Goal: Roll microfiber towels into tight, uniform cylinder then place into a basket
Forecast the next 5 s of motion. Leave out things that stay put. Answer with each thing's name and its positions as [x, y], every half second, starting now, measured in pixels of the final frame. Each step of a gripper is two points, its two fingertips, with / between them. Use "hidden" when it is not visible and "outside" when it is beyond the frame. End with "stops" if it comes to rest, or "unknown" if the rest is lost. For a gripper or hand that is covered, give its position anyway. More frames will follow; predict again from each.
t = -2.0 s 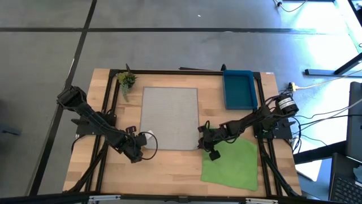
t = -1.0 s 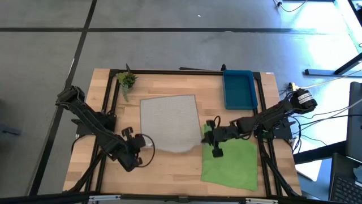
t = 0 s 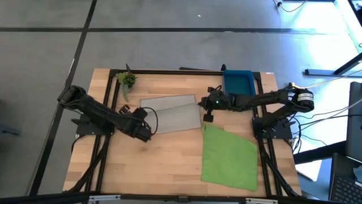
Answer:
robot's left gripper: [139, 115]/[139, 115] [140, 110]/[140, 110] [140, 107]/[140, 107] [139, 105]/[141, 106] [148, 111]/[150, 113] [151, 116]/[154, 118] [150, 120]/[152, 122] [158, 130]/[160, 132] [162, 130]/[164, 133] [146, 120]/[149, 121] [146, 122]/[148, 124]
robot's right gripper: [198, 104]/[198, 104] [197, 99]/[197, 99] [196, 99]/[196, 98] [195, 101]/[196, 96] [192, 119]/[191, 113] [192, 124]/[192, 118] [193, 119]/[193, 113] [194, 111]/[194, 105] [192, 106]/[193, 101] [190, 121]/[189, 115] [190, 116]/[190, 110]

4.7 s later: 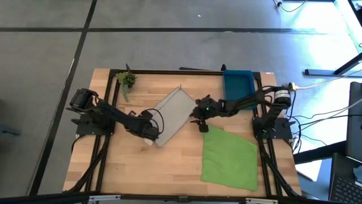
gray microfiber towel: [169, 116] [171, 118] [175, 120] [175, 120] [176, 120] [175, 120] [175, 120] [175, 120] [175, 120] [174, 117] [173, 112]
robot's left gripper: [145, 120]/[147, 121] [149, 127]/[152, 129] [158, 133]/[160, 135] [154, 128]/[156, 131] [156, 134]/[158, 136] [156, 136]/[158, 138] stops
robot's right gripper: [190, 122]/[189, 116] [191, 112]/[191, 106] [190, 107]/[191, 101] [191, 124]/[189, 119] [190, 124]/[190, 119] [191, 123]/[189, 118] [194, 142]/[191, 137] [193, 147]/[190, 142] [191, 144]/[189, 140] [188, 137]/[188, 137] [181, 119]/[181, 119]

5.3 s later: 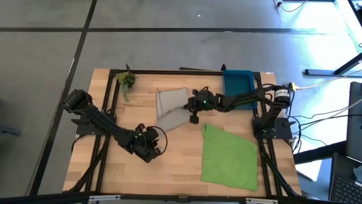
robot's left gripper: [157, 137]/[159, 139] [157, 137]/[159, 139] [157, 137]/[159, 139] [158, 128]/[161, 131] [160, 116]/[163, 118] [160, 122]/[163, 124] [157, 130]/[157, 133] [158, 128]/[159, 131] [158, 130]/[159, 133] [158, 126]/[158, 130] [156, 125]/[157, 129]
robot's right gripper: [182, 107]/[182, 107] [186, 98]/[186, 98] [185, 100]/[186, 96] [186, 106]/[186, 99] [188, 117]/[187, 110] [189, 128]/[187, 122] [188, 133]/[187, 126] stops

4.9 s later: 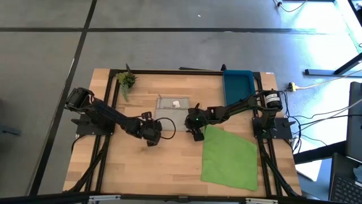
robot's left gripper: [157, 125]/[157, 129] [155, 126]/[156, 128] [155, 128]/[155, 128] [155, 128]/[155, 128] [155, 129]/[155, 129] [156, 133]/[156, 133] [157, 139]/[157, 139] [158, 140]/[158, 140] [159, 137]/[159, 137] [159, 129]/[159, 129] [157, 122]/[157, 122]
robot's right gripper: [187, 133]/[186, 126] [187, 132]/[186, 125] [186, 130]/[186, 129] [185, 130]/[185, 129] [184, 119]/[184, 118] [186, 122]/[186, 122] [183, 120]/[183, 120] [183, 120]/[183, 119] [185, 122]/[186, 122] stops

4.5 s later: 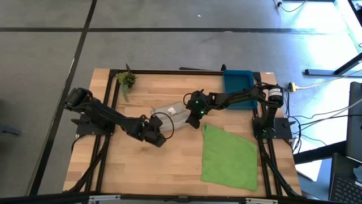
robot's left gripper: [159, 129]/[159, 129] [157, 122]/[157, 122] [156, 121]/[156, 121] [156, 123]/[156, 123] [156, 127]/[156, 127] [157, 128]/[157, 128] [158, 128]/[158, 128] [158, 127]/[158, 127] [156, 127]/[158, 129] [156, 125]/[158, 128] [155, 123]/[157, 125]
robot's right gripper: [186, 122]/[186, 121] [187, 122]/[187, 121] [187, 122]/[187, 121] [183, 120]/[183, 119] [184, 112]/[184, 111] [184, 110]/[184, 109] [183, 111]/[184, 110] [182, 112]/[184, 109] [181, 111]/[183, 106] stops

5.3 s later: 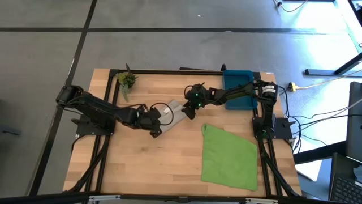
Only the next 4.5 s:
gray microfiber towel: [169, 116] [170, 116] [175, 120] [169, 124] stops
robot's left gripper: [157, 118]/[159, 121] [166, 121]/[167, 125] [165, 129]/[166, 132] [164, 129]/[165, 133] [164, 128]/[165, 132] [164, 129]/[165, 133] [162, 128]/[163, 132] [160, 132]/[160, 135] [157, 129]/[158, 133] [155, 123]/[156, 127]
robot's right gripper: [182, 111]/[184, 106] [181, 110]/[183, 105] [182, 111]/[182, 105] [183, 127]/[181, 120] [181, 132]/[179, 126] [181, 127]/[180, 123] [181, 129]/[181, 128] [175, 127]/[175, 127] [178, 124]/[178, 124] [179, 120]/[179, 120]

